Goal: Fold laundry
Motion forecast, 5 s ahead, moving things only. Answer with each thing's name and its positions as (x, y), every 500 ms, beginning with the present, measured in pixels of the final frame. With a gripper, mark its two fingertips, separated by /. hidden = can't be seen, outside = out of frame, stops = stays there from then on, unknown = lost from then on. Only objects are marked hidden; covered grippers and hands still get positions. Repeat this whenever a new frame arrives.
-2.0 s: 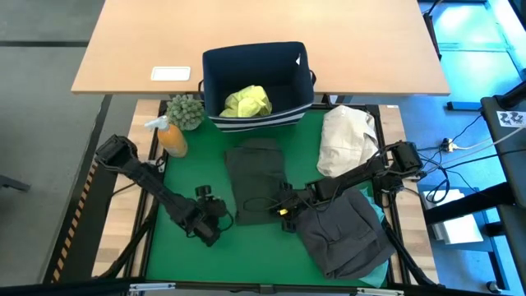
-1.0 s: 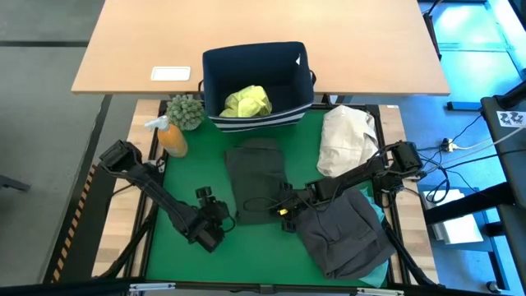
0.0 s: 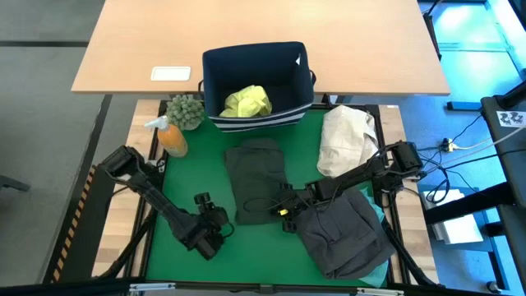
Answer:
dark green folded garment: (257, 182) (257, 182) (257, 182) (257, 182) (257, 182) (257, 182) (257, 182) (252, 196) (244, 212) (242, 217) (240, 219)
robot's left gripper: (219, 209)/(221, 217) (234, 216)/(235, 225) (244, 220)/(244, 231) (245, 215)/(245, 228) (238, 215)/(240, 227) (239, 215)/(241, 227) (240, 212)/(243, 219) (227, 240)/(227, 241) (221, 251)/(221, 252) (213, 259)/(213, 260) (209, 255)/(208, 259)
robot's right gripper: (271, 214)/(271, 214) (270, 214)/(270, 214) (271, 217)/(271, 217) (282, 206)/(282, 206) (293, 207)/(293, 207) (297, 208)/(297, 208) (302, 206)/(302, 206) (303, 208)/(303, 208) (292, 220)/(292, 219) (285, 239)/(282, 231) (278, 251)/(272, 234)

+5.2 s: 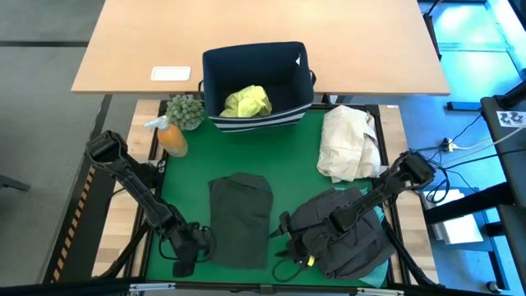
robot's left gripper: (197, 258)/(197, 264) (189, 260)/(189, 268) (203, 246)/(202, 254) (211, 243)/(208, 250) (213, 241)/(211, 248) (219, 244)/(217, 251) (225, 257)/(223, 266) (226, 256)/(223, 269) (226, 254)/(222, 271) (222, 243)/(219, 260) (222, 241)/(221, 255)
robot's right gripper: (274, 255)/(267, 238) (266, 261)/(258, 246) (266, 268)/(257, 255) (264, 262)/(256, 251) (257, 251)/(256, 250) (253, 239)/(253, 239) (251, 237)/(251, 237) (251, 235)/(251, 235) stops

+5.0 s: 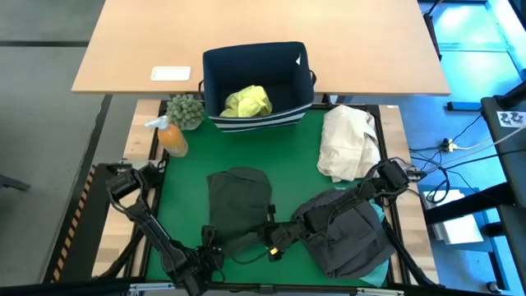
dark green folded garment: (238, 213) (240, 210) (242, 210) (243, 211) (243, 218) (243, 227) (239, 233) (236, 239) (234, 237) (235, 224) (235, 215)
robot's left gripper: (222, 241)/(221, 255) (224, 246)/(224, 247) (233, 246)/(233, 247) (238, 247)/(238, 248) (240, 256)/(240, 257) (238, 276)/(238, 277) (236, 284)/(236, 285) (232, 286)/(232, 287) (220, 260)/(220, 261) (217, 229)/(217, 230) (215, 215)/(215, 216)
robot's right gripper: (252, 233)/(252, 233) (271, 236)/(268, 228) (263, 262)/(257, 243) (267, 252)/(264, 234) (269, 243)/(268, 239) (271, 250)/(271, 250) (273, 257)/(273, 257) (263, 255)/(263, 255) (252, 231)/(252, 231) (249, 203)/(249, 203) (247, 198)/(247, 198)

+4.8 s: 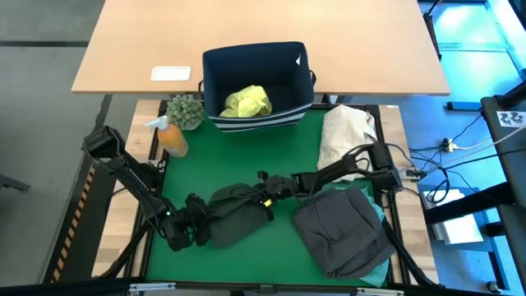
robot's left gripper: (215, 219)/(215, 220) (214, 213)/(216, 216) (210, 208)/(212, 215) (209, 195)/(211, 201) (221, 205)/(222, 212) (219, 207)/(222, 213) (224, 204)/(225, 211) (223, 196)/(225, 203) (223, 197)/(225, 204) (224, 198)/(226, 205) (227, 194)/(229, 201)
robot's right gripper: (247, 198)/(247, 198) (248, 199)/(248, 198) (249, 200)/(249, 200) (249, 201)/(249, 201) (248, 201)/(248, 200) (250, 197)/(250, 187) (250, 193)/(250, 180) (247, 193)/(246, 183) (246, 195)/(246, 185) (244, 194)/(243, 185) (245, 198)/(243, 189)

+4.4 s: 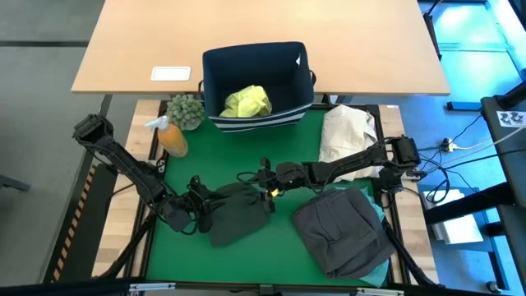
robot's left gripper: (223, 197)/(225, 204) (226, 195)/(229, 202) (229, 197)/(230, 205) (225, 188)/(225, 194) (222, 165)/(224, 169) (224, 167)/(225, 172) (224, 170)/(226, 174) (225, 171)/(226, 175) stops
robot's right gripper: (244, 194)/(243, 184) (245, 198)/(243, 189) (248, 193)/(247, 183) (259, 190)/(258, 181) (265, 189)/(264, 179) stops

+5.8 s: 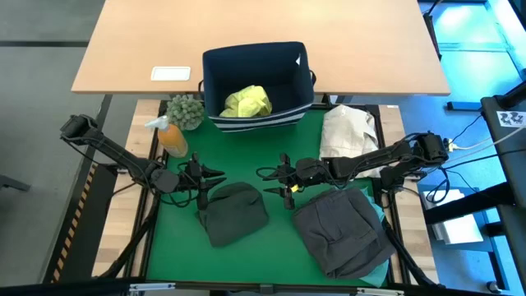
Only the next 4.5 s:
robot's right gripper: (263, 190)/(263, 180) (263, 192)/(262, 183) (264, 198)/(262, 189) (264, 198)/(262, 188) (263, 197)/(261, 188) (265, 203)/(262, 194) (267, 204)/(265, 195) (267, 204)/(264, 195) (264, 199)/(263, 189) (262, 189)/(261, 179)

